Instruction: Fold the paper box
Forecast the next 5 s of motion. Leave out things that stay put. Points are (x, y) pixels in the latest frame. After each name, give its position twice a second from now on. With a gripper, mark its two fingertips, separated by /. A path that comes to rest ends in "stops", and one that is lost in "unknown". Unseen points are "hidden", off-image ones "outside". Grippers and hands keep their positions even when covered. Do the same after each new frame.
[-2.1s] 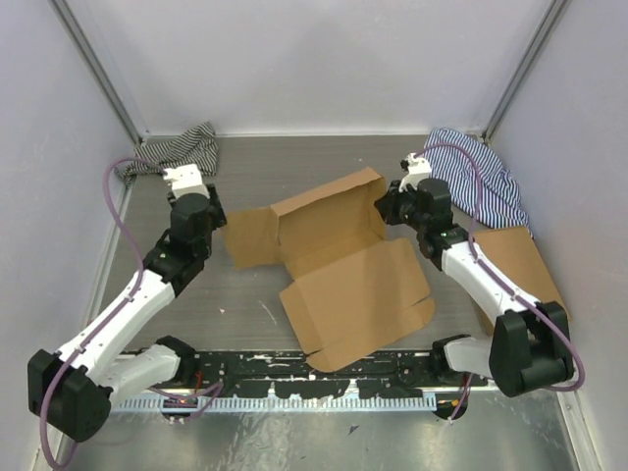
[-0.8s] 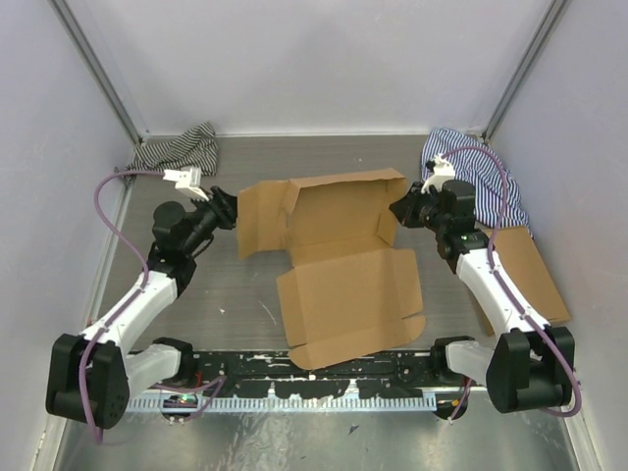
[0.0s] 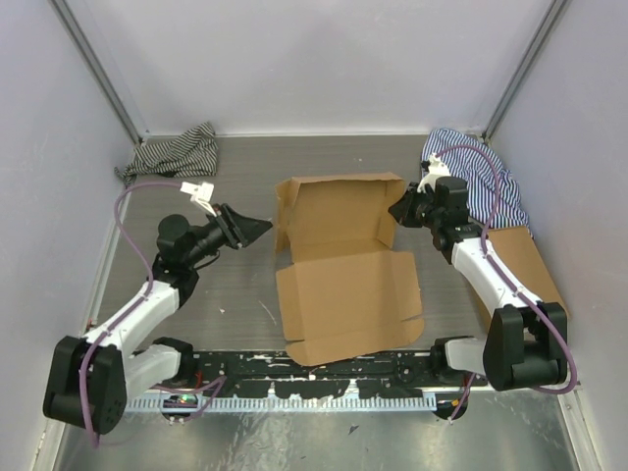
brown cardboard box: (347, 269) (347, 270) (342, 269) (334, 266) (325, 267) (317, 270) (312, 274) (312, 278) (313, 282) stops
robot's left gripper: (264, 221)/(270, 222) (283, 226)/(290, 228) (286, 223)/(296, 225) (281, 221)/(294, 224) (266, 220)/(280, 221) (268, 220)/(268, 220) (258, 222)/(271, 223) (259, 221)/(274, 221) (266, 227)/(280, 227) (261, 222)/(273, 222) (254, 230)/(262, 230)
robot's right gripper: (391, 209)/(392, 209) (389, 210)/(390, 210) (385, 211)/(386, 211) (385, 211)/(386, 211) (380, 217)/(382, 217) (375, 222)/(377, 222) (372, 229)/(374, 229) (370, 231)/(371, 231) (368, 231)/(369, 230) (367, 228)/(368, 228) (362, 236)/(364, 235)

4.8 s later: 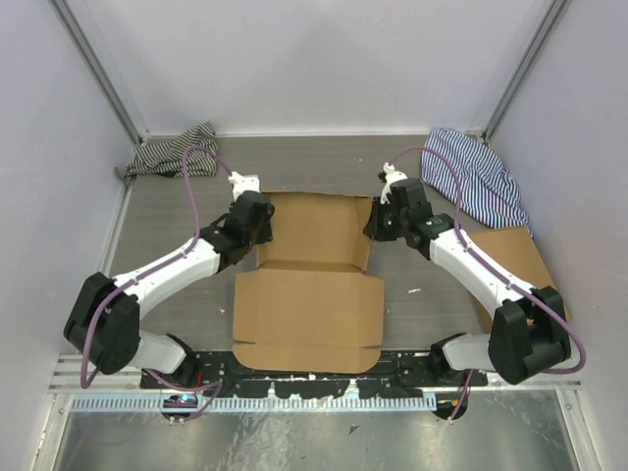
brown cardboard box: (309, 283) (307, 286) (306, 290) (306, 286) (308, 284) (308, 284) (309, 284) (311, 284) (312, 285) (308, 283) (284, 278)
robot's left gripper: (254, 226)/(267, 226) (259, 228)/(259, 228) (252, 233)/(259, 233) (250, 231)/(260, 232) (244, 222)/(254, 222) (232, 228)/(242, 228) (225, 239)/(235, 239) (226, 239)/(235, 240) (216, 240)/(226, 240) (196, 241)/(207, 241) (187, 244)/(199, 244)
robot's right gripper: (365, 231)/(367, 231) (362, 234)/(364, 234) (357, 238)/(361, 238) (350, 236)/(360, 237) (339, 231)/(358, 232) (343, 235)/(354, 236) (352, 244)/(353, 244) (351, 243)/(363, 242) (344, 222)/(355, 222) (351, 227)/(352, 227) (355, 243)/(360, 245)

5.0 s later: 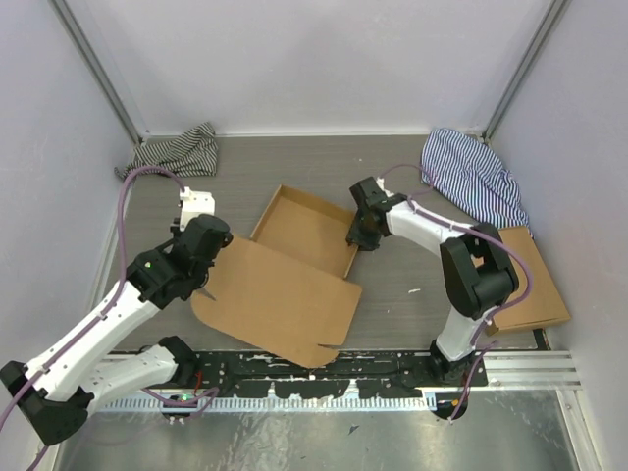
brown cardboard box: (282, 278) (267, 291) (267, 291) (267, 291) (279, 259) (252, 243) (241, 237) (250, 236) (281, 229) (292, 229) (298, 229)
robot's left gripper: (188, 244)/(199, 244) (188, 243)/(200, 244) (184, 247)/(196, 247) (184, 247)/(196, 247) (186, 247)/(199, 247) (191, 246)/(203, 247) (194, 248)/(207, 248) (195, 249)/(209, 249) (216, 245)/(233, 245) (214, 205)/(229, 199) (219, 202)/(231, 194)
robot's right gripper: (349, 244)/(359, 248) (321, 213)/(351, 209) (295, 218)/(315, 203) (296, 223)/(308, 214) (361, 228)/(371, 229) (316, 218)/(334, 218) (288, 241)/(305, 236) (297, 250)/(302, 249) (330, 247)/(332, 247) (344, 228)/(379, 229) (357, 183)/(378, 190)

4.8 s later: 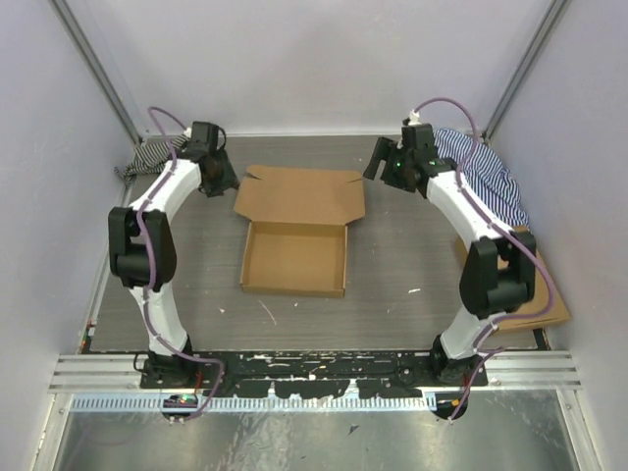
robot's left gripper: (222, 192)/(235, 187) (223, 198)/(234, 189) (229, 191)/(238, 183) (225, 190)/(234, 183) (234, 186)/(241, 179) (242, 185)/(247, 180) (247, 187)/(247, 187) (241, 172)/(241, 172) (249, 181)/(249, 181) (248, 176)/(248, 176) (253, 191)/(253, 191)
robot's right gripper: (365, 175)/(391, 184) (353, 192)/(370, 198) (346, 184)/(357, 188) (349, 181)/(349, 181) (350, 182)/(350, 182) (350, 182)/(350, 182) (347, 183)/(347, 183) (344, 183)/(359, 186) (349, 199)/(363, 200) (355, 203)/(369, 202) (363, 213)/(364, 213)

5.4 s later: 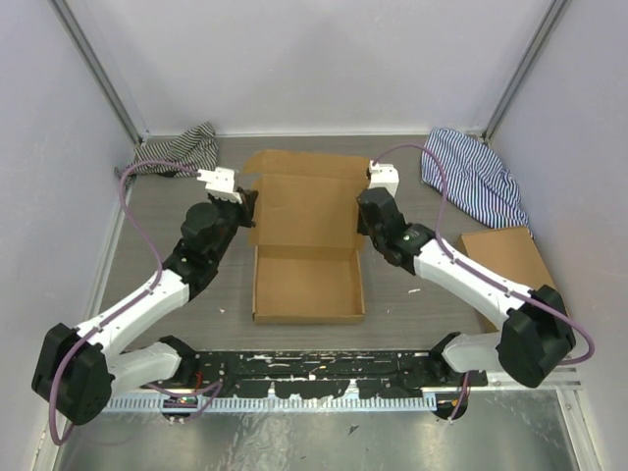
brown cardboard box: (308, 235) (316, 233) (320, 241) (318, 253) (315, 236) (327, 224) (327, 220) (327, 216) (326, 210) stops
robot's left gripper: (255, 191)/(255, 191) (260, 186)/(260, 186) (270, 211)/(270, 211) (259, 221)/(259, 221) (249, 224)/(249, 224) (267, 207)/(267, 207) (279, 213)/(279, 213) (276, 205)/(276, 205) (269, 191)/(269, 191) stops
robot's right gripper: (366, 212)/(366, 212) (373, 205)/(373, 205) (377, 228)/(378, 229) (369, 235)/(387, 240) (383, 219)/(411, 224) (364, 176)/(396, 173) (329, 184)/(356, 170) (353, 173)/(383, 159) (404, 168)/(431, 168) (381, 184)/(402, 180) (379, 182)/(385, 181)

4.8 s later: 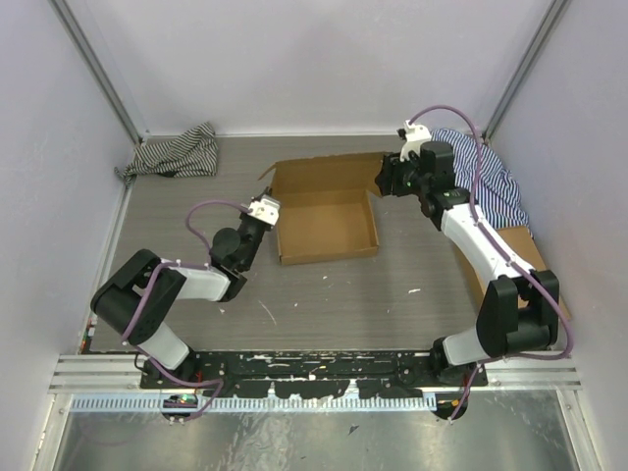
brown cardboard box: (325, 207) (323, 209) (322, 215) (322, 219) (321, 215) (321, 211) (322, 215) (321, 214) (321, 208) (321, 206) (321, 228)
robot's left gripper: (269, 187)/(269, 187) (269, 187)/(270, 187) (267, 196)/(268, 196) (270, 201)/(270, 201) (274, 190)/(274, 190) (276, 191)/(276, 191) (276, 200)/(276, 200) (277, 199)/(277, 199) (276, 190)/(276, 190) (275, 190)/(275, 190) (277, 213)/(278, 213)
robot's right gripper: (377, 179)/(394, 176) (375, 185)/(378, 185) (374, 190)/(374, 189) (371, 197)/(372, 196) (372, 190)/(373, 190) (371, 188)/(372, 188) (371, 193)/(371, 193) (368, 189)/(369, 189) (365, 183)/(366, 183) (364, 178)/(365, 178) (365, 209)/(368, 209)

